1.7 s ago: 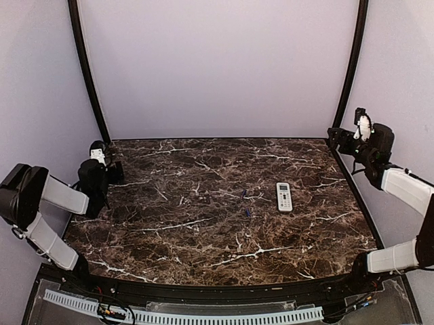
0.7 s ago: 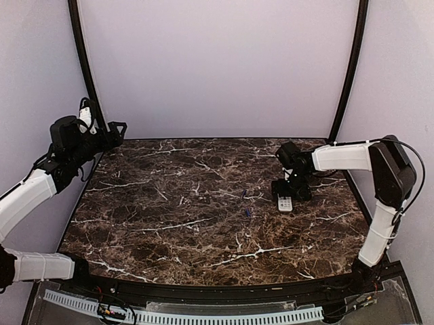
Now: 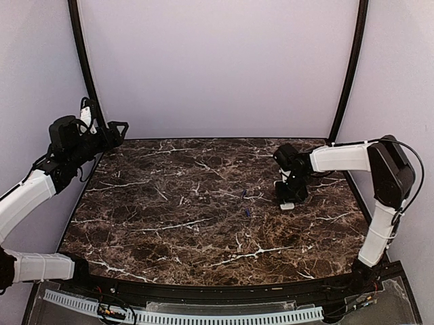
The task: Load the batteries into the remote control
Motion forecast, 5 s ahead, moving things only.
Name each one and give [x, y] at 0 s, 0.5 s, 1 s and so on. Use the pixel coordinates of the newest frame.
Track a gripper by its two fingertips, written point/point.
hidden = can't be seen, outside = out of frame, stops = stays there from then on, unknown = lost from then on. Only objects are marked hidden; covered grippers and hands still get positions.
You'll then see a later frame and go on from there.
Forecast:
white remote control: [284, 196] [245, 177] [218, 184] [211, 194] [205, 191] [202, 178] [203, 164] [205, 161] [204, 163] [201, 167] [199, 169]
robot's left gripper: [111, 130]/[128, 125] [141, 133]/[148, 163] [191, 170]/[186, 203] [193, 181]/[188, 202] [194, 196]/[193, 202] [190, 179]/[191, 185] [185, 165]/[186, 168] [180, 163]/[181, 165] [180, 165]/[180, 168] [190, 167]/[192, 182] [189, 172]/[191, 183]
robot's right gripper: [279, 201]/[291, 200] [241, 150]/[247, 144] [224, 202]/[227, 193] [216, 210]/[218, 201] [216, 211]/[218, 201] [220, 193]/[222, 165] [229, 160]/[237, 126] [214, 173]/[215, 154] [213, 166]/[212, 160] [208, 170]/[208, 164] [210, 170]/[209, 165]

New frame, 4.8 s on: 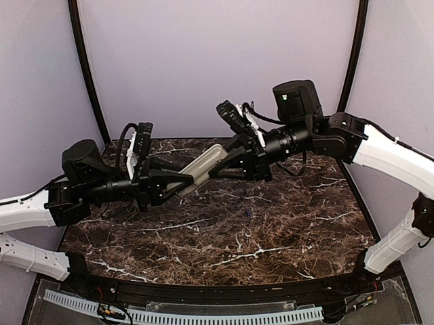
white remote control: [199, 171] [199, 168] [199, 164] [205, 160] [222, 172] [223, 167] [223, 161] [217, 148] [215, 140] [212, 141] [208, 142]
robot's left gripper: [191, 171]/[192, 177] [186, 174]/[187, 182] [193, 183]/[193, 188] [196, 182]/[194, 187] [210, 191]/[205, 196] [213, 188]/[208, 192] [217, 174]/[207, 187] [188, 136]/[192, 172] [199, 136]/[210, 174] [205, 133]/[214, 162] [210, 138]/[216, 157]
robot's right gripper: [209, 173]/[208, 167] [210, 169]/[209, 164] [212, 169]/[211, 164] [230, 191]/[217, 148] [229, 189]/[206, 142] [223, 185]/[207, 152] [220, 176]/[208, 150] [207, 154]/[206, 135] [202, 144]/[204, 128] stops

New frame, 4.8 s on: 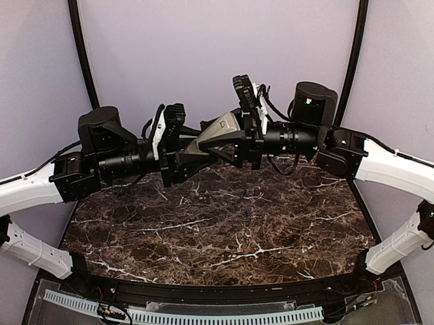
white remote control: [210, 141] [203, 144] [196, 148] [195, 151] [195, 153] [195, 155] [195, 157] [195, 158] [194, 158] [193, 151] [204, 138]
robot's left gripper: [210, 137]/[216, 156] [205, 139]/[212, 158] [191, 147]/[202, 162] [189, 147]/[200, 163] [189, 148]/[199, 164] [189, 149]/[199, 166] [188, 152]/[198, 168] [186, 156]/[195, 172] [186, 151]/[197, 167] [190, 152]/[200, 168] [206, 137]/[211, 155]
robot's right gripper: [199, 145]/[201, 130] [204, 149]/[211, 125] [230, 113]/[240, 109] [211, 134]/[212, 134] [202, 140]/[209, 140] [202, 138]/[211, 137] [202, 141]/[211, 141] [197, 149]/[205, 148] [187, 159]/[194, 158] [234, 132]/[241, 118] [200, 158]/[200, 128]

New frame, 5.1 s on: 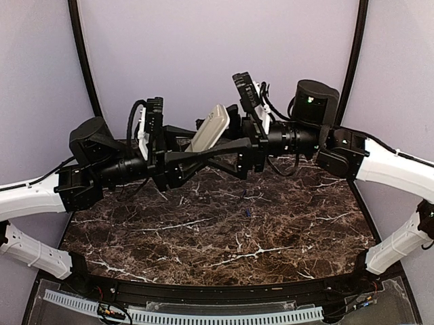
white remote control: [205, 136] [214, 141] [224, 147] [227, 155] [225, 165] [224, 171] [223, 171] [224, 172] stops
robot's left gripper: [208, 138]/[212, 155] [210, 138]/[213, 156] [198, 139]/[203, 171] [188, 140]/[191, 173] [205, 154]/[204, 194] [214, 158]/[212, 194] [213, 153]/[213, 189] [215, 154]/[214, 185] [217, 164]/[216, 185] [211, 167]/[209, 193] [198, 133]/[203, 156]
robot's right gripper: [198, 156]/[197, 127] [194, 144]/[193, 127] [201, 156]/[199, 137] [218, 167]/[213, 147] [217, 179]/[213, 162] [214, 180]/[211, 163] [213, 181]/[210, 164] [214, 182]/[210, 165] [218, 186]/[214, 170] [216, 185]/[212, 168] [218, 189]/[210, 171]

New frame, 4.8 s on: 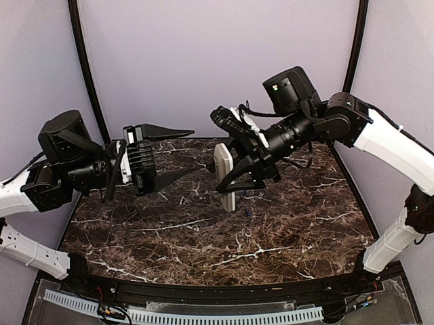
white remote control: [225, 177] [228, 168] [229, 164] [229, 161] [229, 158] [229, 154] [229, 154] [228, 147] [227, 141] [233, 139] [239, 137]
robot's left gripper: [195, 134]/[201, 166] [208, 147]/[211, 174] [215, 152]/[216, 183] [216, 137]/[220, 170] [208, 108]/[220, 140] [223, 127]/[230, 149] [227, 127]/[233, 146] [219, 116]/[225, 133] [216, 112]/[221, 130] [214, 112]/[219, 128] [201, 117]/[209, 162]
robot's right gripper: [217, 189]/[210, 171] [220, 186]/[212, 168] [219, 174]/[213, 157] [228, 171]/[222, 153] [221, 171]/[216, 153] [220, 166]/[215, 147] [220, 167]/[216, 148] [221, 172]/[217, 141] [217, 154]/[210, 126] [210, 154]/[204, 139] [223, 153]/[217, 138]

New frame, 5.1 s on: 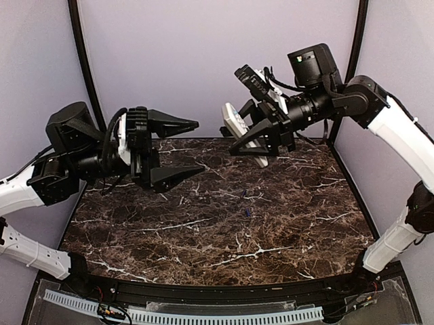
robot's left gripper: [199, 126]/[204, 167] [218, 144]/[222, 194] [222, 132]/[229, 180] [231, 134]/[237, 182] [229, 128]/[237, 176] [228, 124]/[239, 174] [223, 116]/[239, 163] [225, 121]/[237, 155] [232, 128]/[241, 160] [230, 124]/[242, 160] [225, 115]/[242, 150]
robot's right gripper: [230, 151]/[223, 135] [234, 157]/[226, 141] [236, 159]/[227, 143] [238, 159]/[227, 143] [238, 158]/[227, 143] [237, 156]/[226, 140] stops

